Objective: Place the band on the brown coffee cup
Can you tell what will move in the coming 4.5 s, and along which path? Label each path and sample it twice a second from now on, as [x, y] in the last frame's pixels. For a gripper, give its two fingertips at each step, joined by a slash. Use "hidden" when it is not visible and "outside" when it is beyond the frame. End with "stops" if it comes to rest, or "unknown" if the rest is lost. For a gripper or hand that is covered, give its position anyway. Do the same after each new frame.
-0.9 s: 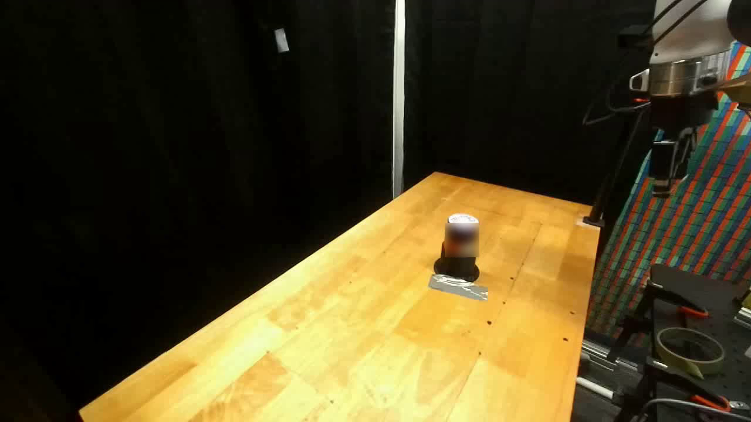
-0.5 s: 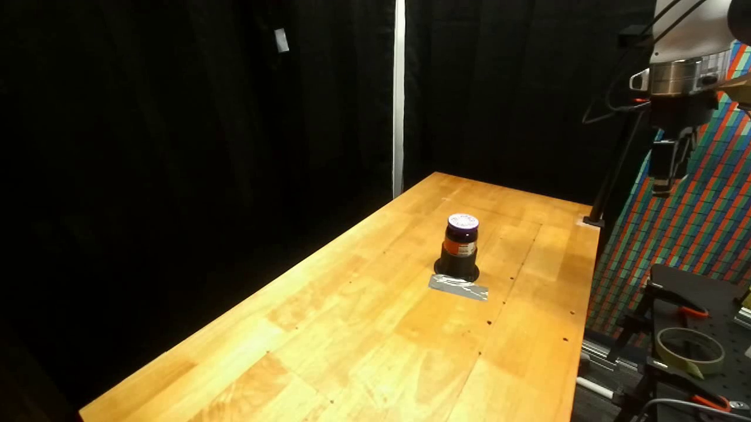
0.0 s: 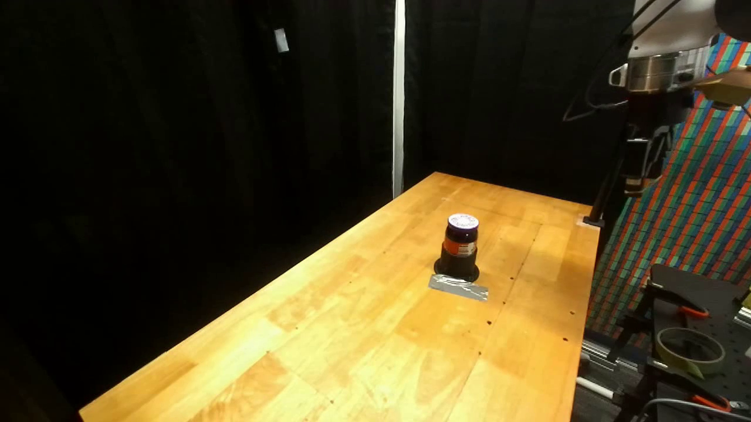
thin rubber band: [642, 185] [556, 188] [478, 193] [453, 213] [455, 223] [464, 223] [471, 226] [476, 236] [467, 235] [465, 234]
gripper: [652, 178]/[634, 196] [562, 185]/[534, 203] [490, 189]/[459, 200] [468, 209]/[438, 222] [470, 217]/[442, 233] [480, 216]/[455, 234] [488, 220]/[465, 238] [491, 230]/[469, 246] [495, 245]/[485, 251] [495, 245]/[492, 246]

